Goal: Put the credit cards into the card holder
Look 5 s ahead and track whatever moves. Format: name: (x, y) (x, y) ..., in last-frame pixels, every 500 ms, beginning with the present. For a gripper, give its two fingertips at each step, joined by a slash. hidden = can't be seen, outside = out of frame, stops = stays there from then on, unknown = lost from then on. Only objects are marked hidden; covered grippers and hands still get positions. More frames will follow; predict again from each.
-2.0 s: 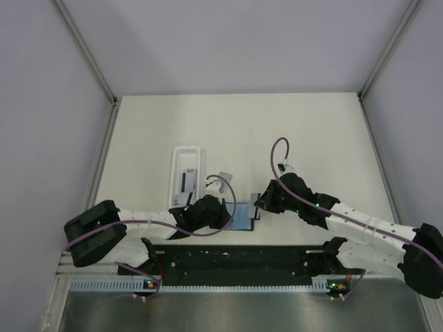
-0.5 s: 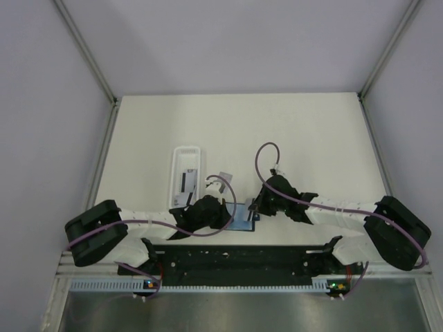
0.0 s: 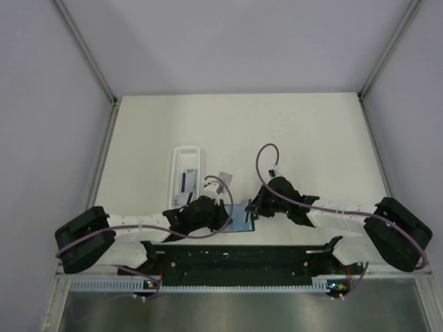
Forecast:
grey card with black stripe: (246, 211) (244, 211) (241, 210) (238, 210) (235, 210) (236, 215) (234, 217) (237, 214) (238, 216) stops
robot's left gripper: (231, 220)/(232, 220) (224, 208)/(228, 209) (206, 214)/(210, 214) (203, 220)/(207, 220) (206, 220)/(208, 220) (208, 210)/(210, 211) (209, 219)/(210, 219) (211, 220)/(212, 220) stops
robot's right gripper: (247, 209)/(247, 209) (244, 209)/(244, 209) (230, 213)/(230, 213) (232, 213)/(232, 213) (236, 207)/(236, 207) (236, 214)/(236, 214) (235, 215)/(235, 215) (239, 211)/(239, 211) (239, 214)/(239, 214) stops

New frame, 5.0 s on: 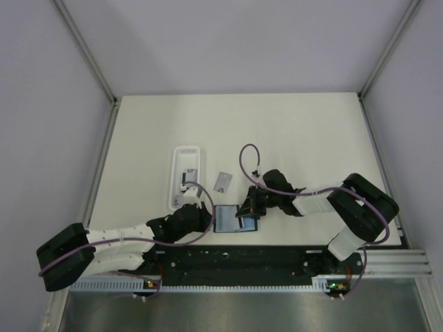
blue card holder: (236, 218) (237, 217) (237, 217) (237, 217) (237, 217) (237, 217) (238, 217) (238, 218) (242, 217) (253, 217) (260, 217)
grey card with black stripe: (235, 217) (237, 215) (235, 216) (232, 217) (231, 218) (231, 218) (229, 218) (225, 218) (229, 218) (240, 218) (248, 218)
robot's left gripper: (214, 218)/(214, 218) (214, 218)/(215, 218) (214, 218)/(214, 218) (214, 218)/(214, 218) (214, 218)/(215, 218) (215, 218)/(215, 218) (215, 218)/(215, 218) (216, 218)/(216, 218) (216, 218)/(217, 219) (234, 217)/(234, 217) (234, 212)/(239, 213)
robot's right gripper: (237, 215)/(237, 215) (239, 213)/(239, 213) (238, 213)/(238, 213) (231, 215)/(231, 215) (228, 216)/(234, 216) (237, 216)/(244, 216) (237, 218)/(240, 217) (230, 220)/(233, 219) (234, 206)/(241, 205) (248, 205)/(255, 204) (259, 202)/(268, 201)

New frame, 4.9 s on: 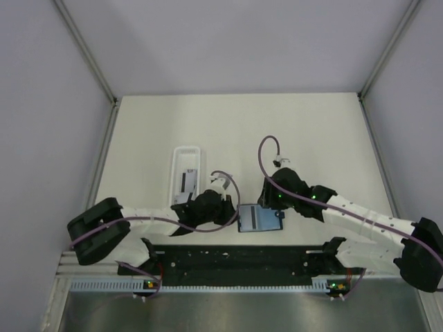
silver credit card: (223, 182) (223, 182) (223, 182) (223, 182) (223, 183) (223, 187) (222, 197) (219, 211) (216, 226) (212, 233) (212, 233)
robot's left gripper: (236, 215)/(239, 216) (210, 199)/(219, 200) (198, 204)/(207, 205) (195, 205)/(203, 206) (192, 206)/(200, 206) (189, 208)/(197, 208) (190, 208)/(197, 209) (189, 209)/(196, 209) (189, 209)/(195, 209) (190, 210)/(195, 210) (196, 216)/(197, 216)
robot's right gripper: (260, 201)/(268, 201) (236, 186)/(242, 185) (217, 170)/(222, 169) (218, 169)/(226, 167) (214, 175)/(222, 173) (216, 178)/(223, 176) (219, 187)/(225, 185) (217, 203)/(224, 200) (216, 218)/(222, 215) (213, 227)/(220, 223) (219, 220)/(227, 216)

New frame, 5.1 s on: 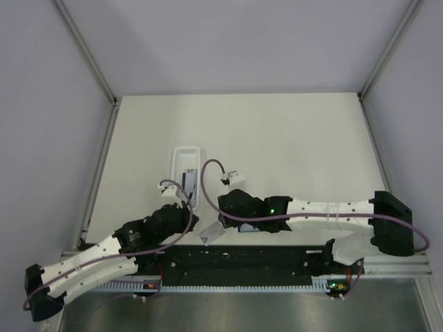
silver credit card: (212, 233) (212, 233) (212, 233) (216, 235) (219, 237) (219, 237) (219, 237) (220, 237) (222, 237) (224, 233) (226, 229)
robot's left gripper: (197, 218)/(197, 218) (198, 225)/(198, 225) (198, 227)/(198, 227) (206, 234)/(206, 234) (210, 240)/(210, 240) (211, 232)/(211, 232) (205, 236)/(205, 236) (211, 239)/(211, 239) (212, 240)/(212, 240) (213, 240)/(213, 240) (206, 224)/(214, 224)
robot's right gripper: (220, 218)/(228, 215) (239, 219)/(244, 217) (243, 218)/(248, 217) (246, 221)/(250, 219) (246, 222)/(251, 220) (239, 241)/(245, 240) (226, 247)/(232, 247) (226, 246)/(233, 247) (221, 245)/(226, 247) (228, 246)/(228, 246) (230, 238)/(230, 238)

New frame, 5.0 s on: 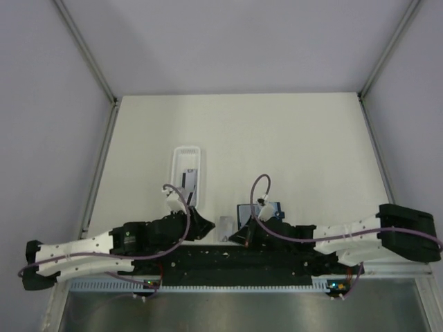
silver credit card: (226, 229) (230, 219) (228, 221) (231, 222) (235, 226) (235, 225) (241, 221) (262, 215) (249, 222) (245, 222) (245, 219)
robot's left gripper: (206, 224)/(214, 225) (210, 212)/(218, 215) (218, 215)/(223, 218) (227, 218)/(227, 218) (230, 221)/(230, 221) (230, 221)/(230, 221) (222, 213)/(230, 217) (220, 213)/(230, 217) (232, 216)/(238, 223) (238, 221)/(241, 224) (240, 221)/(240, 221)
robot's right gripper: (230, 238)/(230, 238) (238, 227)/(238, 227) (236, 232)/(236, 232) (239, 229)/(240, 229) (239, 224)/(240, 223) (238, 224)/(239, 224) (244, 219)/(244, 219) (262, 214)/(262, 214) (250, 222)/(250, 222) (248, 222)/(248, 222) (249, 217)/(249, 216)

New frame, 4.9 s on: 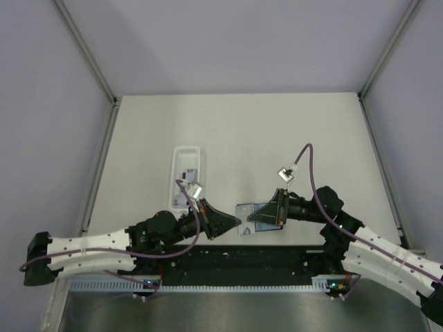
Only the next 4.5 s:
silver credit card: (245, 220) (244, 217) (244, 216) (244, 214) (249, 210) (274, 222) (278, 220) (279, 218) (282, 216) (283, 216)
robot's left gripper: (240, 221)/(240, 221) (240, 218)/(240, 218) (239, 216)/(239, 216) (239, 215)/(239, 215) (230, 208)/(237, 213) (227, 213)/(233, 215) (237, 215)/(237, 215) (256, 211)/(256, 211) (265, 216)/(265, 216) (269, 216)/(269, 216)
robot's right gripper: (249, 218)/(249, 217) (249, 212)/(249, 212) (248, 213)/(248, 212) (248, 213)/(248, 213) (252, 209)/(252, 209) (273, 220)/(273, 220) (277, 219)/(277, 219) (279, 217)/(279, 217) (282, 214)/(282, 214) (284, 214)/(284, 214)

